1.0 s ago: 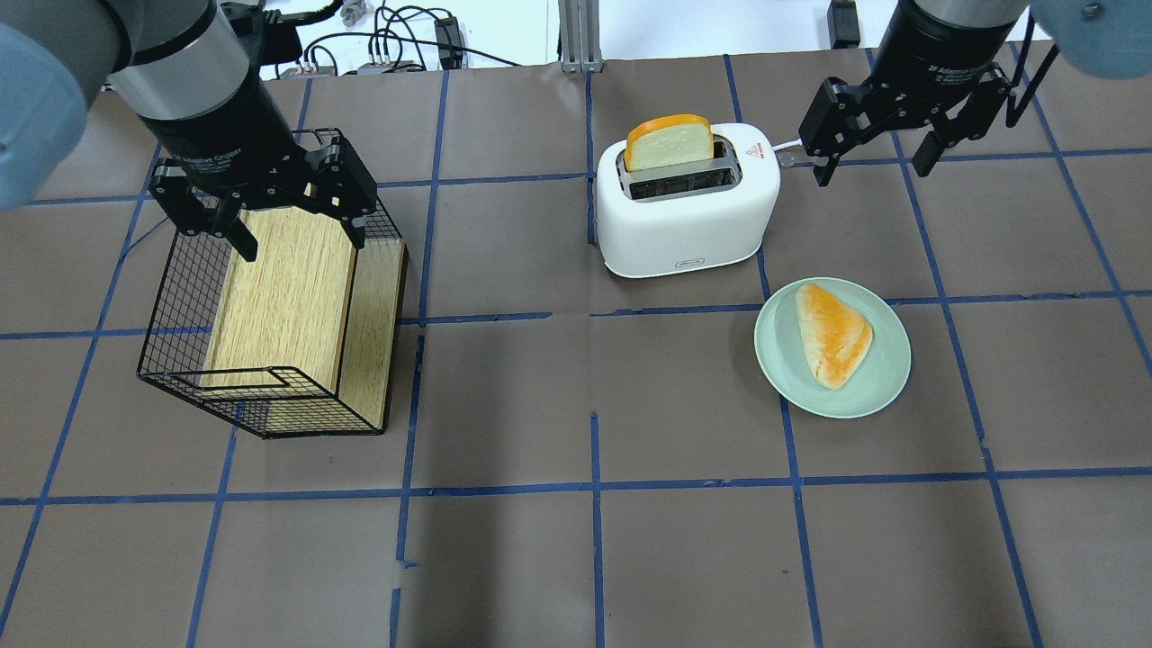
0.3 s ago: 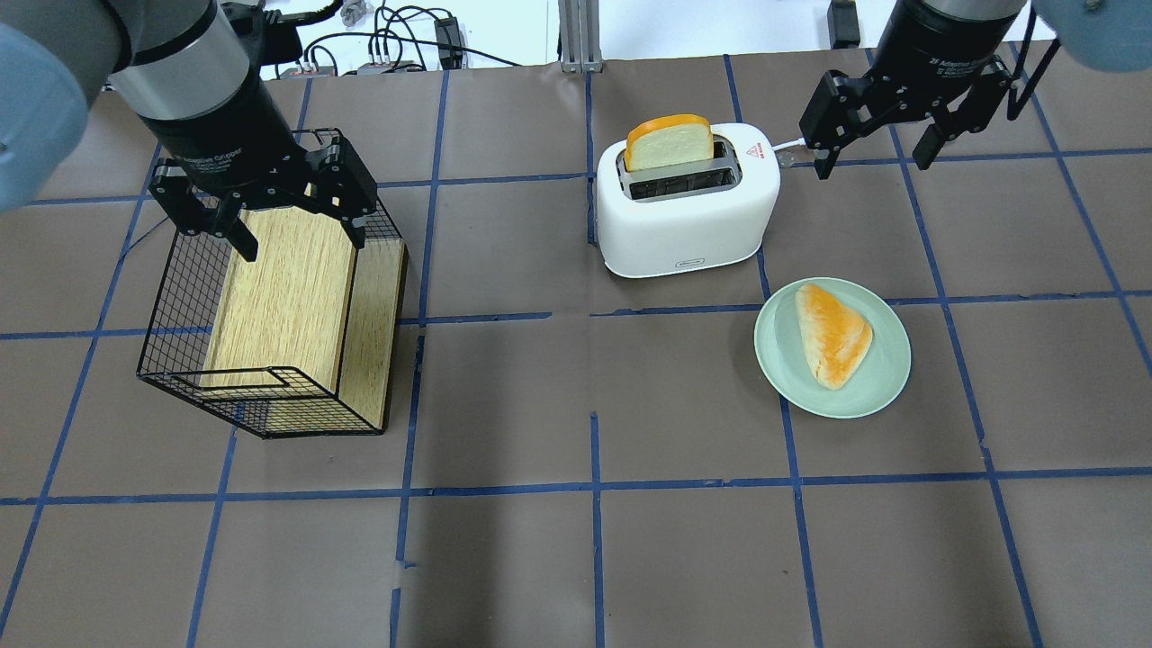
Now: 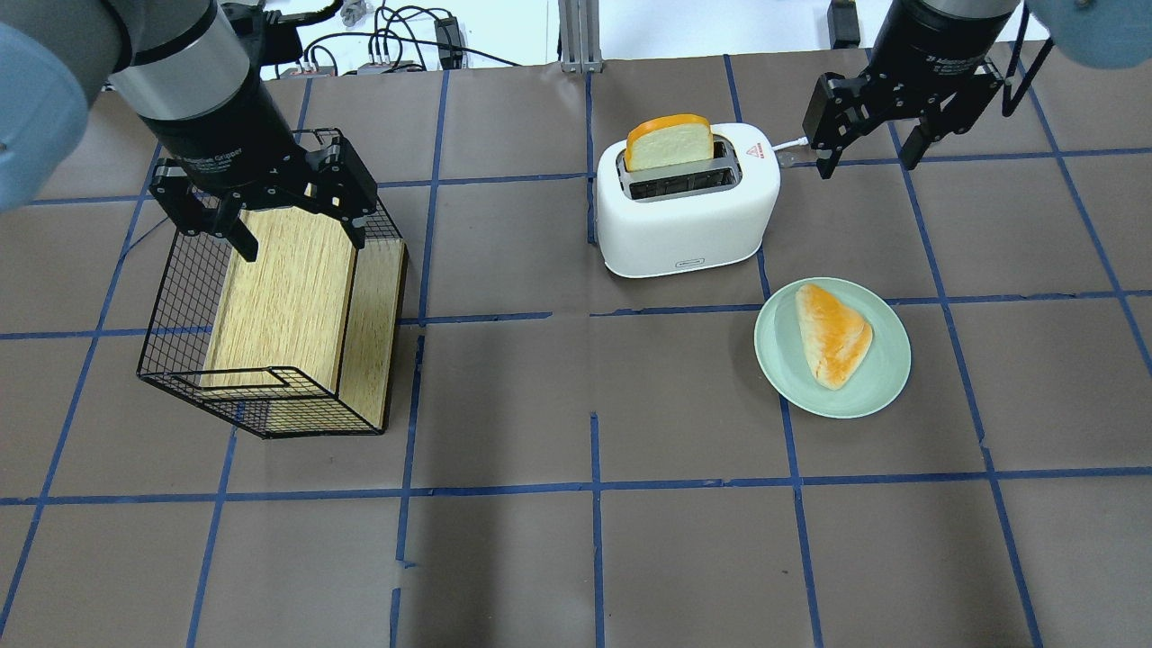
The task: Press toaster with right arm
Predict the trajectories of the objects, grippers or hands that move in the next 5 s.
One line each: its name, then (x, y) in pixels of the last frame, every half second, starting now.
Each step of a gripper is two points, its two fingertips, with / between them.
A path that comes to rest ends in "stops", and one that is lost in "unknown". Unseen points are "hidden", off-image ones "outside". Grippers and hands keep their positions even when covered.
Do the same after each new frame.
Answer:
toaster lever: (787, 160) (787, 160) (787, 160) (787, 160) (787, 160) (787, 160) (786, 161) (785, 169) (784, 176) (783, 184) (783, 186)
right gripper: (824, 176)/(907, 167) (840, 158)/(869, 156) (840, 137)/(847, 139) (813, 131)/(819, 133) (805, 146)/(810, 148) (798, 154)/(803, 156) (786, 154)/(792, 156) (785, 163)/(791, 164) (784, 171)/(790, 173) (783, 180)/(788, 182) (783, 182)/(790, 184)

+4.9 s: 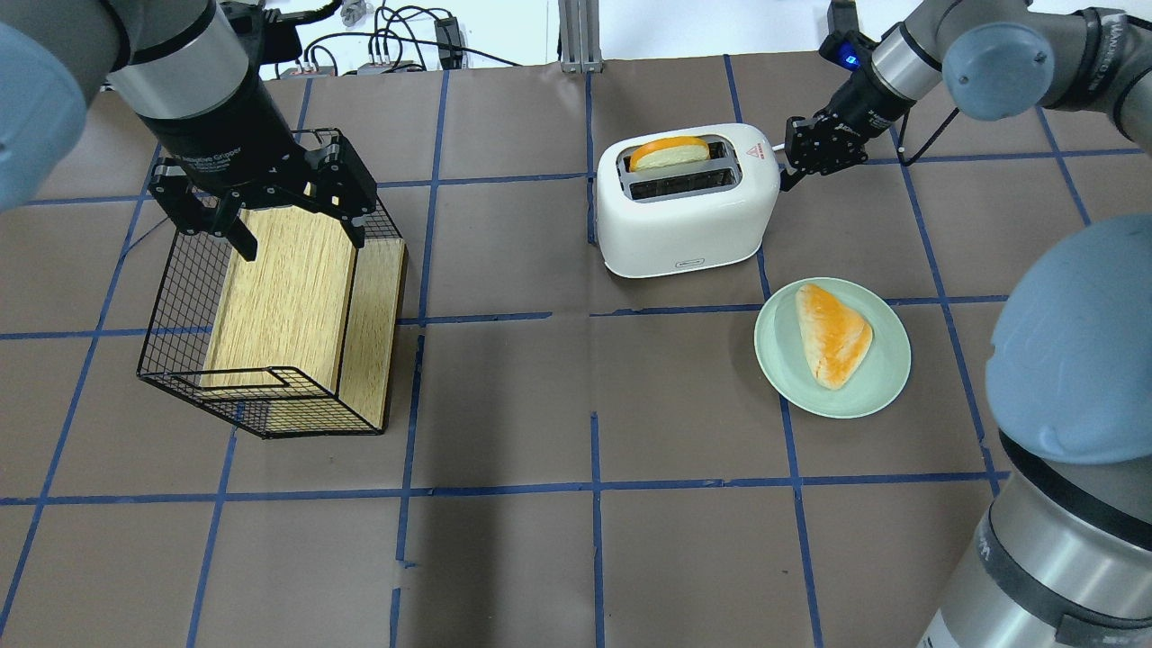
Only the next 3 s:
toaster lever: (783, 189) (785, 174) (787, 160) stops
right gripper: (781, 185)/(787, 187) (791, 166)/(808, 168) (801, 146)/(830, 147) (801, 103)/(874, 81) (822, 108)/(911, 84) (833, 168)/(932, 144) (832, 194)/(930, 170)

